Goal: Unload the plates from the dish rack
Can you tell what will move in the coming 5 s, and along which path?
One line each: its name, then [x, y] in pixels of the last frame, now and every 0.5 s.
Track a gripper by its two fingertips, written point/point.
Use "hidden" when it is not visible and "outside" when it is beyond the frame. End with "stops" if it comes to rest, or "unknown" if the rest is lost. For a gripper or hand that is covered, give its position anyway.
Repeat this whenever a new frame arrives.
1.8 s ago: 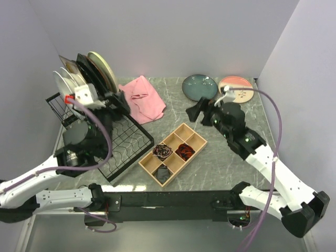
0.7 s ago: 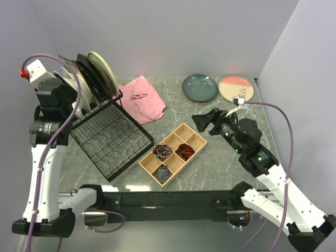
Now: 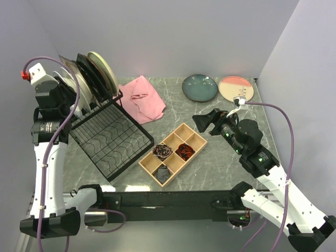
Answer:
white fluted-rim plate: [68, 94] [68, 94] [68, 94] [68, 94] [67, 94] [59, 93] [55, 93] [48, 66] [59, 38] [116, 41] [167, 97]
robot's left gripper: [65, 93]/[71, 88] [70, 92]/[74, 90] [69, 91]/[70, 90] [68, 90]/[69, 89] [64, 85]/[65, 85] [50, 76]/[51, 76] [51, 80]/[52, 79] [31, 58]/[32, 57] [46, 18]/[47, 18] [110, 24]/[111, 24] [179, 89]/[180, 89]
robot's right gripper: [194, 115]/[209, 116] [194, 115]/[209, 116] [194, 116]/[209, 116] [194, 116]/[209, 116] [195, 116]/[210, 116] [195, 116]/[210, 116] [195, 115]/[210, 116] [195, 115]/[210, 116] [194, 113]/[209, 114] [192, 113]/[207, 115] [210, 95]/[224, 102]

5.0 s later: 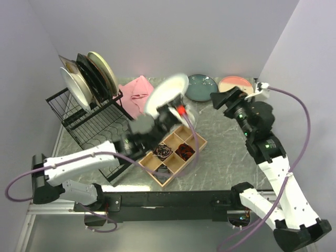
white fluted-rim plate: [171, 101] [173, 109] [176, 116] [177, 119] [177, 121] [180, 112] [181, 106] [181, 103] [182, 103] [184, 106] [185, 108]
robot's left gripper: [181, 94]/[182, 95] [191, 117]/[192, 118] [198, 126]/[198, 127] [198, 128]/[199, 128] [198, 129]/[199, 130] [198, 127]/[204, 136] [192, 124]/[210, 142] [164, 120]/[183, 131] [150, 125]/[169, 134] stops
robot's right gripper: [212, 93]/[225, 100] [200, 97]/[210, 100] [194, 105]/[202, 108] [193, 109]/[198, 111] [193, 113]/[193, 113] [194, 112]/[194, 112] [199, 95]/[199, 95] [195, 94]/[196, 94] [197, 97]/[197, 97] [199, 103]/[199, 103] [197, 105]/[199, 108]

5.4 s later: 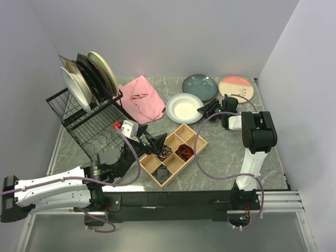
robot's left gripper: [148, 125]/[166, 133] [149, 126]/[167, 134] [149, 126]/[167, 133] [149, 126]/[167, 133] [148, 126]/[167, 134] [153, 116]/[173, 124] [123, 87]/[138, 85] [69, 79]/[79, 74] [75, 85]/[79, 83] stops
robot's right gripper: [198, 109]/[201, 113] [198, 111]/[199, 112] [196, 110]/[196, 111] [193, 110]/[194, 111] [194, 109]/[198, 115] [209, 92]/[220, 102] [201, 110]/[215, 114] [200, 117]/[213, 120] stops

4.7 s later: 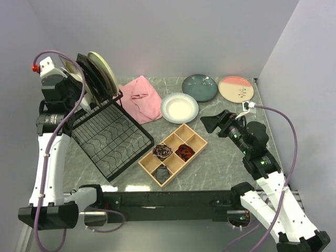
robot's right gripper: [202, 117]/[215, 119] [202, 117]/[215, 119] [202, 117]/[215, 119] [202, 117]/[215, 119] [202, 117]/[215, 119] [202, 117]/[215, 119] [202, 117]/[215, 119] [202, 117]/[215, 119] [202, 117]/[215, 119] [199, 117]/[212, 119] [159, 112]/[174, 107]

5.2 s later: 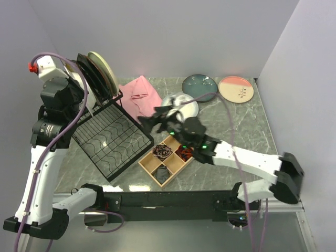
white fluted-rim plate: [80, 91] [80, 92] [81, 93] [80, 92] [81, 96] [84, 98] [91, 99] [99, 98] [111, 99] [132, 97] [157, 92]
robot's left gripper: [76, 81]/[77, 81] [76, 82]/[77, 82] [76, 83]/[76, 83] [74, 83]/[75, 83] [77, 88]/[78, 88] [79, 93]/[80, 92] [84, 95]/[85, 95] [89, 95]/[91, 94] [100, 96]/[102, 95] [120, 95]/[122, 93] [119, 87]/[123, 84]
robot's right gripper: [138, 116]/[154, 107] [94, 119]/[111, 106] [80, 114]/[96, 105] [87, 104]/[93, 101] [97, 106]/[98, 105] [99, 110]/[102, 108] [107, 111]/[111, 108] [116, 108]/[120, 106] [129, 109]/[133, 107] [150, 107]/[154, 105] [165, 94]/[168, 93]

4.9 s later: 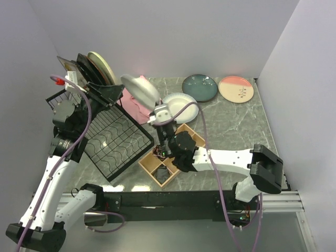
white fluted-rim plate: [140, 92] [178, 101] [207, 114] [218, 119] [218, 119] [218, 119] [218, 119] [218, 119] [218, 117] [225, 112] [203, 101]
robot's left gripper: [120, 88]/[123, 85] [119, 88]/[125, 85] [130, 98]/[138, 96] [130, 98]/[140, 97] [146, 109]/[156, 109] [164, 124]/[178, 130] [161, 134]/[177, 142] [160, 132]/[175, 140] [160, 132]/[176, 141] [159, 131]/[175, 139] [157, 130]/[173, 137]
robot's right gripper: [157, 100]/[161, 99] [177, 84]/[177, 84] [210, 84]/[210, 84] [214, 91]/[214, 91] [221, 96]/[226, 99] [235, 104]/[245, 116] [235, 115]/[243, 126] [230, 122]/[235, 130] [228, 124]/[230, 126] [235, 121]/[236, 122] [220, 102]/[221, 103]

